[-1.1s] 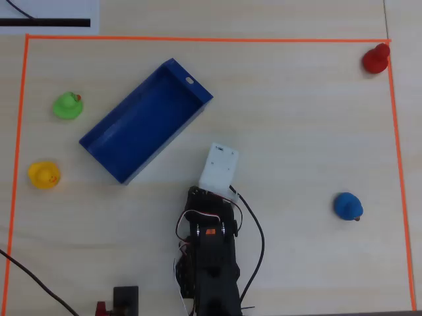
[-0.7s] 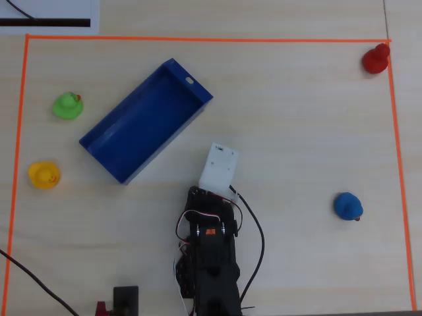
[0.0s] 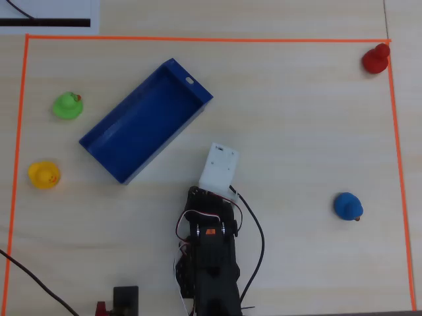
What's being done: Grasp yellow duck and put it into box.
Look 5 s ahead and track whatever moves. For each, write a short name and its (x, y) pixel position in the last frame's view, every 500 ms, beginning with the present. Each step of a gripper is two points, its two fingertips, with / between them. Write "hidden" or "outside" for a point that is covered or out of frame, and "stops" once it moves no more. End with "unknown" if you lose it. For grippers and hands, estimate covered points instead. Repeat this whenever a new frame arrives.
gripper: (207, 194)/(200, 192) (207, 194)/(200, 192) (207, 194)/(200, 192) (207, 195)/(206, 194) (200, 179)/(176, 172) (131, 170)/(87, 164) (69, 205)/(23, 213) (45, 191)/(0, 203) (59, 167)/(18, 176) (67, 172)/(28, 179) (65, 176)/(29, 179)

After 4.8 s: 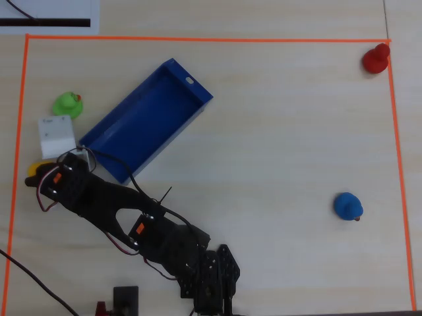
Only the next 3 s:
yellow rubber duck: (44, 174) (49, 174) (67, 143) (98, 116) (160, 110) (155, 124) (151, 128)
gripper: (69, 175)/(32, 180) (63, 178)/(52, 179) (58, 163)/(53, 163) (110, 118)/(106, 117) (165, 125)/(161, 124) (155, 126)/(111, 114) (186, 170)/(184, 170)

